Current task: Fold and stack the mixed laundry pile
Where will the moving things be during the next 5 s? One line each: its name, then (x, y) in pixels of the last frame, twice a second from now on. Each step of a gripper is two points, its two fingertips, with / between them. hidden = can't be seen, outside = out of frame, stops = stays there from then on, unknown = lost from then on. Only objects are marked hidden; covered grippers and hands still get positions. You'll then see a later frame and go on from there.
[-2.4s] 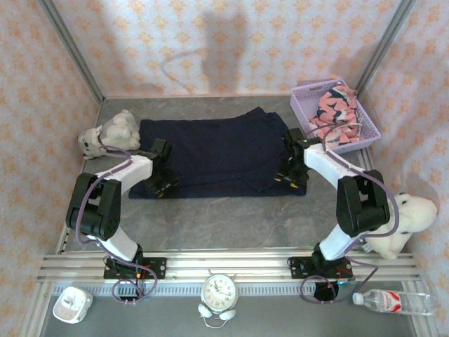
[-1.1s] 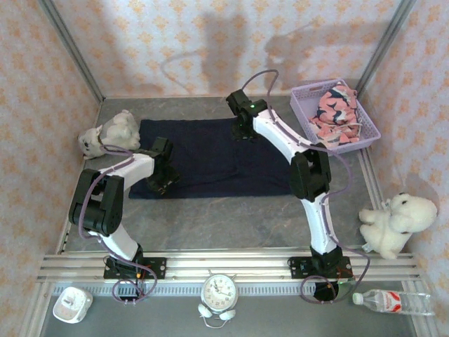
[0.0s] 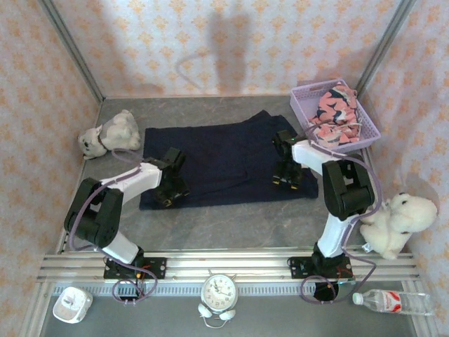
navy blue T-shirt: (230, 162) (232, 163) (234, 164) (236, 165) (236, 165) (236, 165) (235, 164) (233, 169) (231, 175) (229, 180) (229, 180)
robot's left gripper: (170, 201)/(183, 194) (148, 195)/(161, 188) (154, 200)/(154, 200) (153, 183)/(153, 183) (148, 204)/(155, 200) (153, 201)/(153, 201) (137, 181)/(152, 171) (156, 190)/(167, 183) (150, 215)/(162, 206) (144, 155)/(159, 144) (150, 143)/(163, 133)
robot's right gripper: (280, 183)/(292, 186) (281, 180)/(293, 184) (280, 178)/(292, 182) (280, 178)/(292, 182) (279, 178)/(291, 182) (279, 179)/(291, 182) (279, 180)/(291, 183) (280, 181)/(292, 184) (276, 202)/(289, 206) (271, 134)/(283, 139) (268, 121)/(279, 126)

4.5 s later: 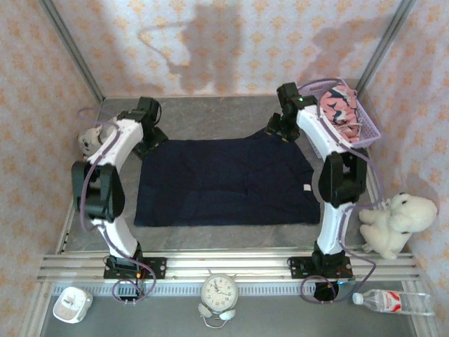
navy blue T-shirt: (229, 180) (229, 180) (229, 180) (231, 177) (233, 175) (230, 182) (229, 189) (229, 192) (229, 191) (230, 190) (226, 190)
robot's left gripper: (144, 155)/(159, 143) (150, 143)/(163, 133) (148, 152)/(158, 145) (154, 148)/(155, 148) (155, 145)/(157, 144) (149, 145)/(150, 144) (138, 179)/(151, 172) (160, 164)/(172, 158) (162, 170)/(172, 165) (161, 170)/(171, 165) (161, 162)/(174, 155)
robot's right gripper: (271, 133)/(283, 138) (268, 122)/(279, 126) (267, 126)/(267, 126) (271, 117)/(272, 117) (285, 91)/(285, 91) (294, 113)/(294, 113) (312, 151)/(321, 158) (293, 161)/(302, 166) (292, 154)/(297, 157) (308, 154)/(310, 155) (281, 150)/(295, 156)

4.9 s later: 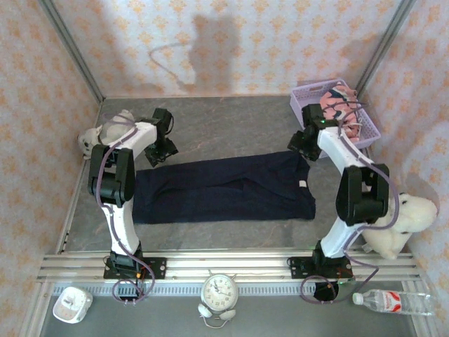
robot's left gripper: (157, 163)/(170, 156) (168, 166)/(182, 159) (172, 175)/(185, 168) (173, 177)/(186, 170) (166, 174)/(179, 168) stops
robot's right gripper: (294, 148)/(307, 155) (259, 166)/(270, 170) (268, 166)/(268, 166) (271, 175)/(273, 176) (268, 174)/(276, 176) (268, 174)/(268, 174) (263, 167)/(268, 168) (265, 170)/(265, 170) (266, 170)/(266, 170) (255, 185)/(265, 186) (291, 182)/(300, 186)

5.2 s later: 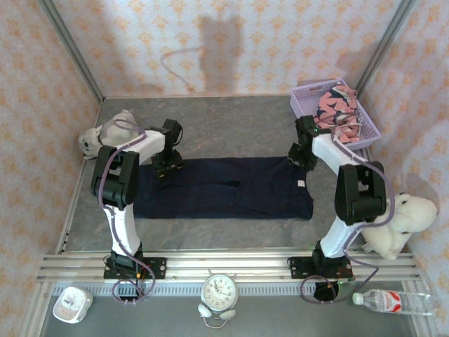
navy blue T-shirt: (223, 189) (223, 189) (223, 190) (223, 190) (223, 190) (223, 190) (223, 190) (223, 190) (223, 189) (223, 180) (231, 174)
robot's left gripper: (162, 173)/(176, 168) (163, 173)/(176, 168) (163, 173)/(176, 167) (165, 167)/(179, 161) (179, 173)/(193, 168) (179, 173)/(192, 167) (179, 173)/(192, 167) (178, 173)/(192, 167) (180, 172)/(186, 170) (184, 175)/(184, 175) (213, 189)/(213, 188)
robot's right gripper: (292, 163)/(301, 167) (298, 157)/(299, 158) (305, 167)/(306, 167) (298, 159)/(312, 166) (280, 195)/(292, 200) (282, 209)/(289, 212) (288, 209)/(288, 209) (297, 210)/(299, 211) (273, 191)/(284, 195) (263, 166)/(273, 170) (251, 122)/(262, 128)

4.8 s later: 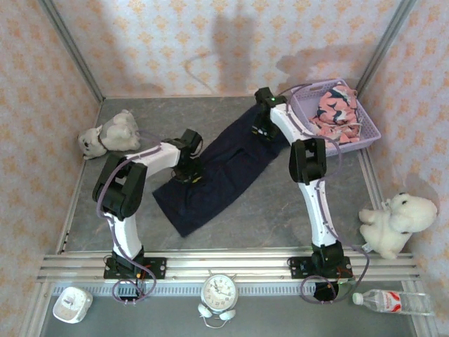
navy blue T-shirt: (224, 168) (242, 181) (242, 180) (241, 175) (240, 173) stops
robot's left gripper: (197, 179)/(197, 179) (212, 192)/(223, 185) (218, 179)/(227, 176) (224, 187)/(234, 183) (210, 148)/(222, 144) (201, 148)/(211, 145) (202, 145)/(212, 142) (202, 145)/(212, 141) (203, 142)/(213, 137) stops
robot's right gripper: (257, 133)/(267, 138) (249, 123)/(261, 130) (256, 144)/(269, 150) (235, 132)/(246, 137) (244, 137)/(258, 142) (270, 211)/(283, 216) (265, 217)/(275, 223) (268, 220)/(273, 223) (273, 232)/(273, 232) (242, 227)/(253, 230) (236, 231)/(243, 231)

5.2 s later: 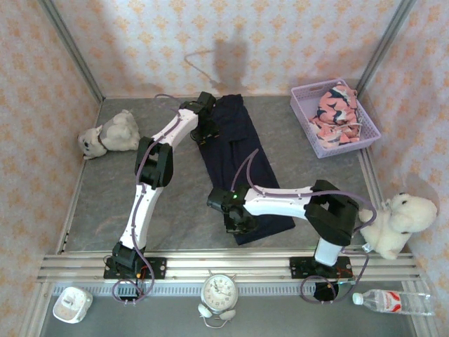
navy blue T-shirt: (239, 171) (239, 171) (237, 171) (234, 171) (233, 169) (232, 168) (232, 168) (231, 167) (230, 162) (228, 149) (228, 141)
robot's left gripper: (204, 141)/(214, 136) (204, 141)/(213, 136) (204, 141)/(213, 136) (206, 136)/(216, 131) (199, 130)/(217, 119) (188, 153)/(209, 143) (184, 218)/(203, 209) (202, 230)/(216, 225) (219, 226)/(219, 226) (213, 172)/(213, 172) (200, 135)/(211, 125)
robot's right gripper: (238, 230)/(241, 230) (234, 236)/(239, 235) (223, 244)/(223, 244) (222, 233)/(232, 233) (259, 215)/(279, 221) (262, 221)/(280, 227) (269, 233)/(275, 235) (264, 225)/(264, 225) (265, 222)/(265, 222) (258, 176)/(259, 176) (246, 122)/(256, 129)

